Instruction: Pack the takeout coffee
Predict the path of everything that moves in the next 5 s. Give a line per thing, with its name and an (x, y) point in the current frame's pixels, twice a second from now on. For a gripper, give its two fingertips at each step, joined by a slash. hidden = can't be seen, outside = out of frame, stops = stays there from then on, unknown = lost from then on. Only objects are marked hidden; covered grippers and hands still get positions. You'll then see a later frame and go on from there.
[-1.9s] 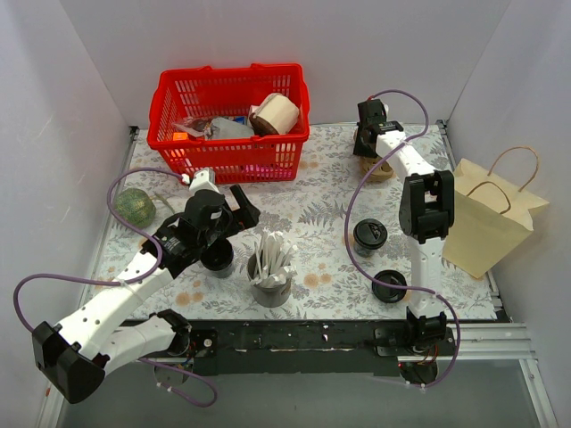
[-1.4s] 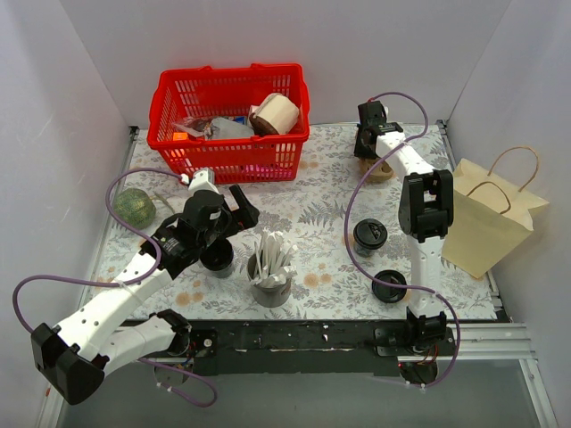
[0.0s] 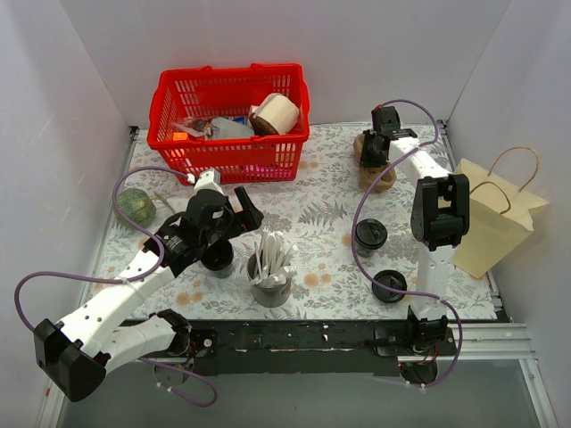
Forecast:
cardboard cup carrier: (374, 161) (373, 162) (373, 162) (376, 160) (375, 158) (374, 156) (362, 163) (331, 187) (308, 212) (305, 224) (305, 224)
robot's right gripper: (361, 165)/(364, 165) (360, 166)/(364, 167) (362, 166)/(363, 167) (367, 163)/(368, 163) (375, 161)/(376, 161) (373, 159)/(373, 159) (372, 159)/(372, 159) (344, 197)/(344, 197) (315, 221)/(315, 221) (312, 225)/(332, 203) (389, 166)/(423, 171)

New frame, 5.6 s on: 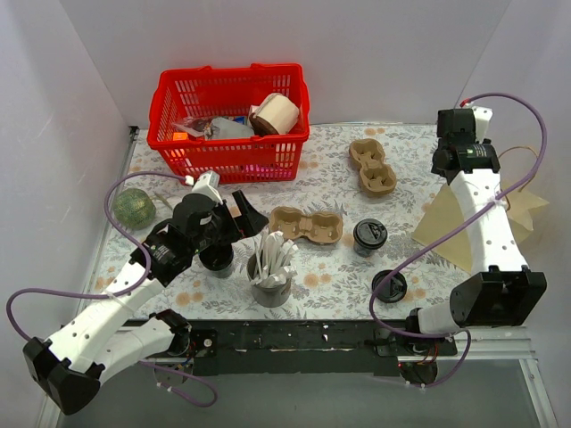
brown paper bag: (482, 218) (439, 188) (397, 158) (341, 150) (306, 177) (302, 180) (299, 181) (297, 181) (284, 176) (268, 171) (248, 169)
robot's left gripper: (239, 226)/(267, 218) (240, 218)/(267, 211) (248, 196)/(276, 190) (242, 189)/(271, 183) (245, 159)/(278, 150) (259, 147)/(293, 142) (257, 156)/(290, 155) (270, 161)/(278, 161) (265, 153)/(267, 153) (243, 151)/(246, 151) (222, 157)/(224, 157)
robot's right gripper: (450, 170)/(469, 175) (439, 157)/(439, 157) (385, 125)/(385, 125) (337, 121)/(337, 121) (298, 163)/(298, 163) (286, 181)/(286, 181) (283, 183)/(283, 183) (282, 187)/(282, 187) (278, 194)/(289, 164) (308, 162)/(336, 137) (321, 183)/(344, 177)

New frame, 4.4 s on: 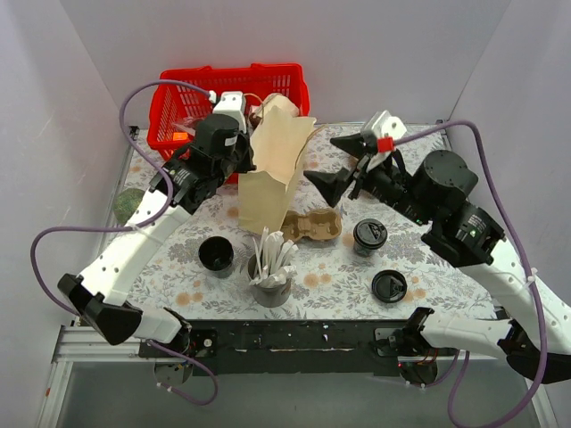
brown paper bag: (272, 171) (249, 169) (243, 170) (244, 174) (248, 174) (274, 174) (288, 184) (302, 194) (316, 204) stops
cardboard cup carrier: (305, 225) (305, 225) (305, 225) (305, 224) (305, 206) (362, 151) (346, 151) (327, 152) (308, 153) (315, 158) (317, 158)
robot's left gripper: (248, 151)/(252, 151) (223, 156)/(225, 156) (217, 156)/(219, 155) (219, 160)/(222, 160) (224, 161)/(227, 160) (251, 159)/(254, 159) (294, 174)/(297, 175) (284, 171)/(307, 176) (279, 162)/(297, 165) (282, 170)/(292, 171) (283, 171)/(292, 172)
robot's right gripper: (304, 169)/(329, 140) (328, 174)/(353, 166) (296, 227)/(317, 223) (298, 229)/(316, 227) (303, 208)/(316, 206) (366, 151)/(380, 151) (383, 122)/(399, 120) (326, 135)/(334, 129) (312, 149)/(317, 144) (319, 156)/(324, 153) (320, 158)/(325, 155)

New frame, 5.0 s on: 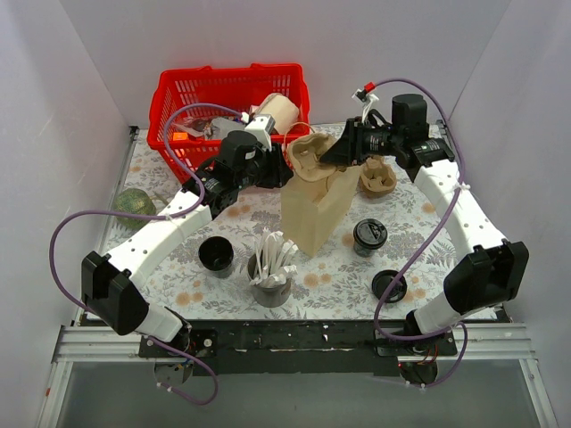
cardboard cup carrier: (317, 158) (320, 161) (319, 151) (319, 149) (320, 153) (325, 158) (329, 163) (330, 170) (327, 183) (325, 195) (324, 196)
robot's right gripper: (321, 158)/(325, 156) (326, 162)/(331, 159) (325, 149)/(330, 145) (324, 145)/(329, 140) (323, 150)/(326, 146) (333, 151)/(338, 147) (338, 157)/(343, 152) (336, 169)/(341, 163) (330, 180)/(336, 173) (323, 197)/(337, 185) (317, 191)/(331, 180)

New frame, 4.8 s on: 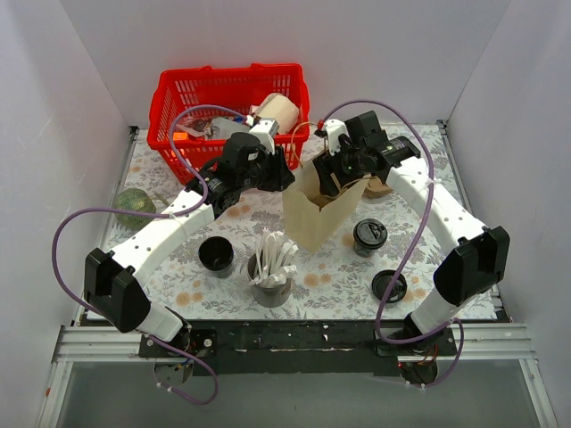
brown paper bag: (322, 197) (322, 200) (323, 201) (324, 198) (324, 193) (327, 183) (328, 172) (326, 166) (323, 160) (321, 163) (320, 170)
cardboard cup carrier: (324, 196) hidden hidden hidden (322, 205) (324, 196) (325, 187) (323, 183) (321, 179) (319, 182) (319, 186)
robot's left gripper: (286, 176)/(293, 177) (287, 177)/(294, 178) (288, 178)/(295, 179) (290, 178)/(295, 179) (282, 168)/(311, 174) (302, 179)/(305, 179) (304, 163)/(305, 163) (304, 177)/(305, 177) (298, 185)/(300, 185) (292, 165)/(293, 165) (298, 158)/(299, 158)
robot's right gripper: (321, 191)/(338, 179) (310, 212)/(319, 205) (306, 213)/(317, 206) (308, 179)/(327, 168) (359, 169)/(391, 163) (379, 175)/(412, 174) (378, 180)/(411, 178) (377, 183)/(410, 181) (377, 184)/(411, 182) (381, 184)/(414, 183) (381, 184)/(415, 183)

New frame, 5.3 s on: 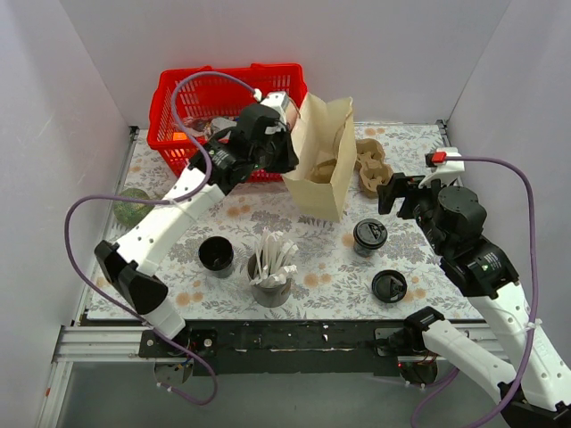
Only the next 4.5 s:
brown paper bag: (320, 157) (324, 176) (321, 172) (328, 173) (337, 181) (341, 184) (335, 187) (325, 186) (311, 187) (311, 187)
cardboard cup carrier: (321, 176) hidden (318, 185) (323, 185) (329, 193) hidden (333, 202) (324, 199) (310, 202) (310, 202)
robot's left gripper: (296, 161)/(297, 161) (304, 171)/(306, 171) (303, 165)/(305, 165) (319, 166)/(321, 166) (320, 174)/(321, 174) (325, 180)/(326, 181) (317, 176)/(318, 176) (305, 181)/(306, 181) (282, 181)/(312, 181) (262, 178)/(296, 177)
robot's right gripper: (379, 185)/(412, 182) (346, 168)/(368, 155) (317, 162)/(333, 158) (313, 190)/(323, 187) (315, 204)/(326, 203) (321, 215)/(332, 215) (318, 187)/(336, 186) (319, 146)/(343, 136) (362, 150)/(396, 151) (379, 222)/(409, 227)

